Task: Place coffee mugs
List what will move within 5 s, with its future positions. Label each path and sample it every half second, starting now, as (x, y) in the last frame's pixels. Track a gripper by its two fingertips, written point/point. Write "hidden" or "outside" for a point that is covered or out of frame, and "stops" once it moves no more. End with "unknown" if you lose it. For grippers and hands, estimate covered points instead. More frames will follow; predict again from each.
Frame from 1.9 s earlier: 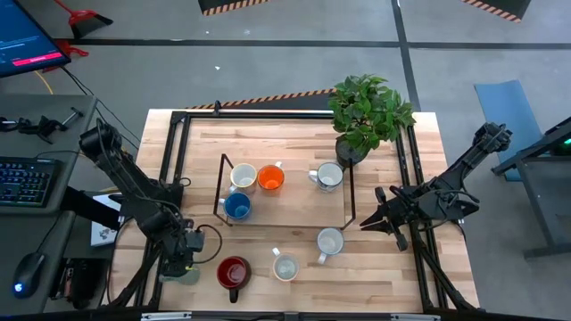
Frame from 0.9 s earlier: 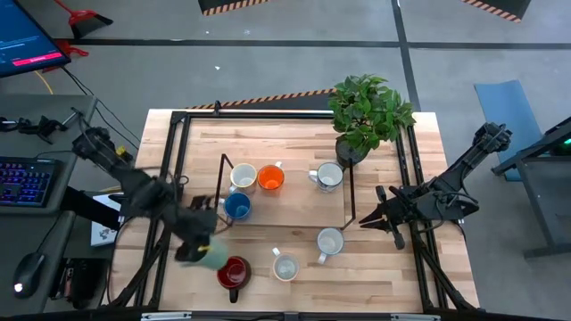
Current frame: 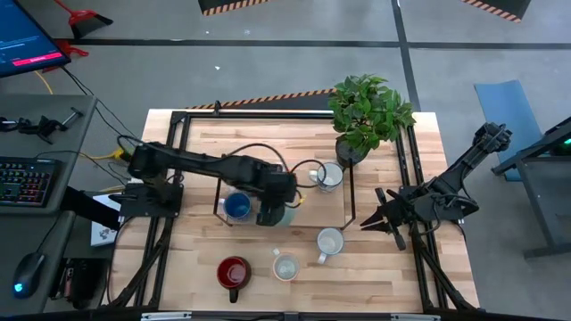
green mug: (282, 213) (285, 205) (285, 206) (285, 208) (285, 207) (288, 203) (289, 202) (289, 202) hidden hidden hidden
robot's left gripper: (279, 201)/(279, 201) (285, 191)/(285, 192) (285, 193)/(285, 193) (285, 196)/(285, 197) (288, 194)/(287, 196) (291, 191)/(291, 193) (292, 184)/(291, 187) (269, 203)/(268, 206) (278, 219)/(277, 222) (279, 220)/(278, 223) (283, 205)/(282, 208)

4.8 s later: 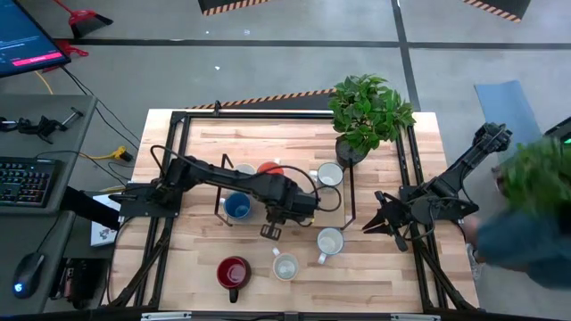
dark red mug: (234, 275) (234, 275) (234, 275) (234, 275) (234, 275) (234, 275) (234, 275) (234, 275) (234, 275) (238, 272) (245, 268)
robot's left gripper: (281, 211)/(280, 214) (286, 200)/(285, 203) (286, 192)/(285, 195) (286, 190)/(285, 192) (267, 214)/(266, 217) (234, 250)/(233, 253) (230, 254)/(230, 258) (233, 256)/(232, 263) (238, 255)/(237, 263) (240, 249)/(239, 255) (243, 251)/(243, 251)
robot's right gripper: (364, 232)/(363, 230) (364, 232)/(363, 231) (364, 232)/(363, 231) (364, 232)/(363, 231) (364, 233)/(364, 231) (363, 235)/(362, 233) (358, 241)/(357, 239) stops

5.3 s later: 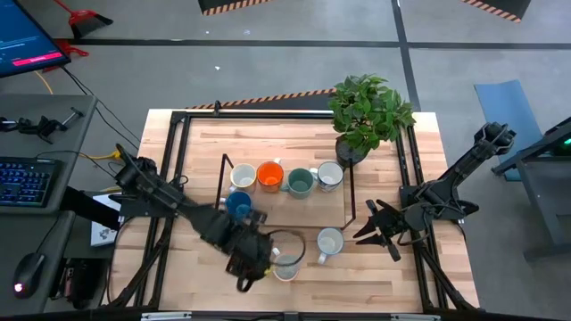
dark red mug: (249, 266) (266, 233) (276, 212) (275, 210) (274, 208) stops
robot's left gripper: (260, 243)/(260, 243) (277, 204)/(277, 204) (284, 194)/(284, 194) (283, 195)/(283, 195) (280, 193)/(280, 193) (281, 186)/(279, 189) (277, 183)/(276, 187) (269, 179)/(268, 185) (246, 219)/(244, 225) (214, 237)/(212, 244) (211, 243)/(209, 249)
robot's right gripper: (356, 243)/(354, 239) (356, 243)/(354, 239) (357, 243)/(355, 238) (357, 243)/(355, 238) (357, 243)/(356, 239) (357, 243)/(356, 239) (357, 243)/(356, 239) (357, 243)/(356, 238) (358, 245)/(356, 240) (353, 237)/(351, 233) (337, 255)/(335, 249)

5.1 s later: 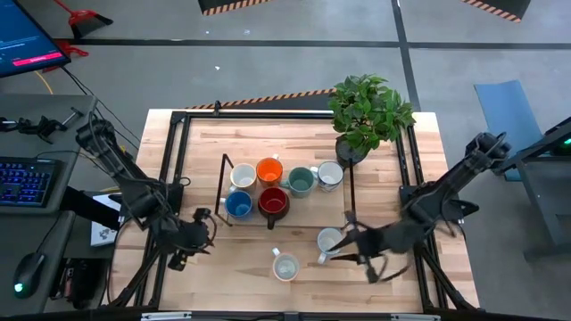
white mug: (329, 243) (329, 243) (329, 243) (329, 243) (329, 243) (328, 244) (328, 241) (330, 227) (333, 214) stops
robot's left gripper: (213, 246)/(211, 252) (219, 262)/(215, 268) (221, 260)/(218, 266) stops
robot's right gripper: (331, 257)/(329, 252) (313, 251)/(311, 246) (325, 238)/(324, 229) (327, 234)/(327, 225) (327, 234)/(327, 226) (326, 235)/(325, 229) (323, 237)/(323, 237) (327, 208)/(327, 208) (332, 203)/(332, 203) (329, 204)/(329, 201) (331, 199)/(331, 196)

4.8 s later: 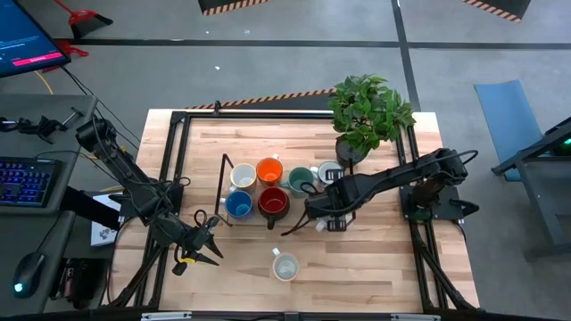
robot's right gripper: (329, 201)/(329, 198) (331, 197)/(331, 194) (332, 198)/(332, 195) (332, 198)/(332, 192) (331, 198)/(331, 191) (325, 202)/(326, 195) (297, 251)/(295, 242) (288, 262)/(286, 254) stops

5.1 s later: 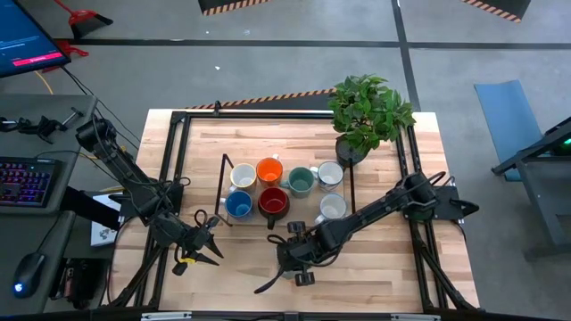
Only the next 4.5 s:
cream mug: (289, 265) (293, 263) (297, 261) (298, 260) (300, 256) (302, 241) (302, 224) (301, 218) (301, 214) (302, 212)
robot's right gripper: (290, 262)/(289, 254) (298, 258)/(297, 250) (296, 253)/(294, 246) (297, 255)/(296, 248) (298, 252)/(298, 251) (302, 222)/(302, 222) (303, 215)/(303, 215) (300, 213)/(300, 213) (297, 211)/(297, 211) (297, 207)/(297, 207)

